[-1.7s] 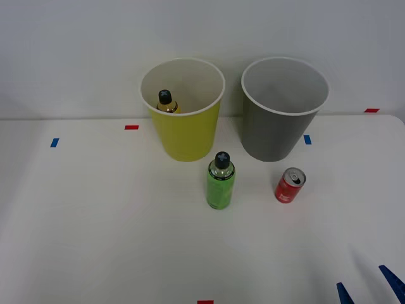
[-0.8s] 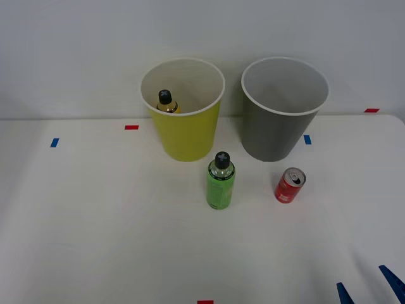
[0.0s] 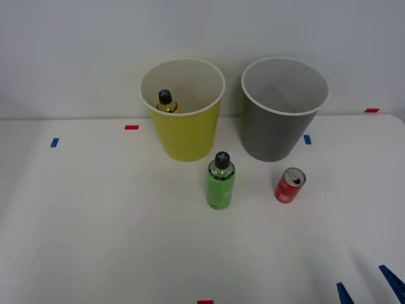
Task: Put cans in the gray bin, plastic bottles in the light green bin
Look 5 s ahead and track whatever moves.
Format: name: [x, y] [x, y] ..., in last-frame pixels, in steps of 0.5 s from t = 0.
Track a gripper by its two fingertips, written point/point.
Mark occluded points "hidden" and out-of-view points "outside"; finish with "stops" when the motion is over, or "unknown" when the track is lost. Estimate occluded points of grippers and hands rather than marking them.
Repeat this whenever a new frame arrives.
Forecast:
robot's right gripper: [343, 288]/[382, 272] [342, 288]/[380, 272] [340, 284]/[380, 268] [329, 281]/[372, 269] [327, 277]/[370, 264] [326, 280]/[372, 269] [321, 275]/[367, 264] [306, 254]/[350, 247] [287, 226]/[326, 218] [273, 197]/[310, 193] [268, 182]/[304, 179]

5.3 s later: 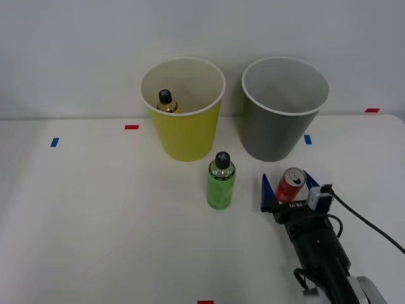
red soda can: [290, 186] [292, 188] [294, 190] [296, 190] [301, 158] [306, 113] [308, 74] [307, 63] [307, 52] [284, 94] hidden
robot's right gripper: [266, 177]/[302, 174] [273, 175]/[295, 174] [284, 174]/[286, 174] [295, 183]/[297, 183] [303, 163]/[305, 163] [301, 96]/[303, 97] [305, 45]/[307, 46] [296, 38]/[298, 39] [305, 37]/[307, 37] [292, 36]/[316, 41] [282, 40]/[319, 49]

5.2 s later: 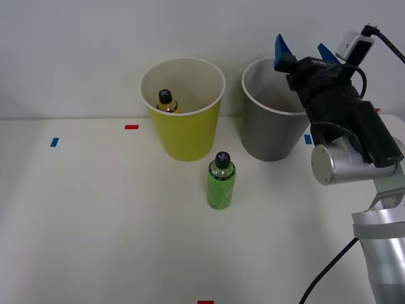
robot's right gripper: [282, 39]/[319, 48] [283, 36]/[321, 45] [299, 52]/[338, 60] [316, 114]/[358, 117] [321, 156]/[367, 158] [315, 194]/[361, 195] [320, 213]/[368, 214] [324, 234]/[361, 234] [325, 249]/[349, 246] [319, 257]/[341, 254] [314, 263]/[336, 261]

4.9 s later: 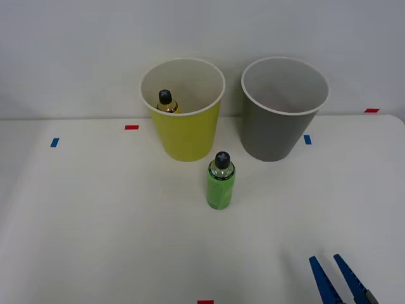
robot's right gripper: [315, 262]/[337, 260] [311, 266]/[335, 260] [304, 269]/[335, 256] [306, 271]/[336, 258] [304, 273]/[335, 259] [304, 284]/[344, 266] [308, 281]/[348, 265] [306, 277]/[344, 263] [302, 273]/[344, 257] [315, 271]/[360, 260] [313, 274]/[358, 262]

